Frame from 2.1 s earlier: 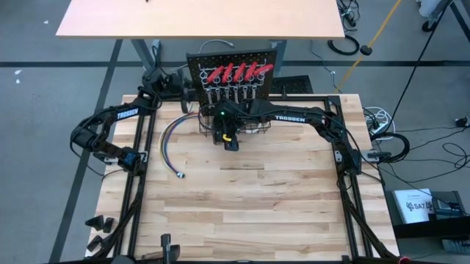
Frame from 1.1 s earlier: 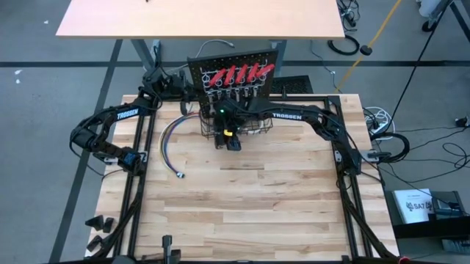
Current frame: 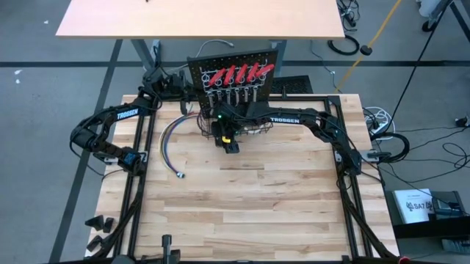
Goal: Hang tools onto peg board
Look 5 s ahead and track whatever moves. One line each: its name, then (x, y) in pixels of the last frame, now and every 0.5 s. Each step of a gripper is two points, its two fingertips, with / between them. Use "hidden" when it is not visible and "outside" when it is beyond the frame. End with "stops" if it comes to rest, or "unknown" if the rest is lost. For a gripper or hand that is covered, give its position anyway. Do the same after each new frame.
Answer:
robot's left gripper: (205, 89)/(205, 92) (205, 90)/(205, 93) (205, 89)/(205, 92) (201, 88)/(201, 91) (199, 79)/(201, 91) (188, 79)/(192, 90) (187, 97)/(189, 110) (201, 114)/(200, 130) (180, 115)/(180, 131) (187, 124)/(187, 137) (188, 127)/(188, 140)
robot's right gripper: (220, 143)/(218, 130) (220, 139)/(217, 124) (232, 144)/(229, 130) (242, 138)/(240, 125) (256, 132)/(255, 119) (260, 128)/(259, 115) (256, 128)/(256, 115) (246, 128)/(246, 115) (264, 131)/(264, 118) (268, 139)/(269, 127) (281, 142)/(282, 131)

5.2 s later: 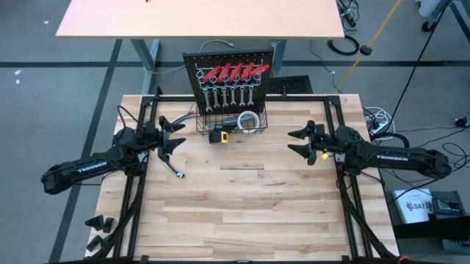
robot's right gripper: (287, 144)/(287, 134) (289, 147)/(291, 136) (298, 142)/(302, 132) (297, 144)/(301, 134) (296, 161)/(295, 147) (294, 157)/(294, 143) stops

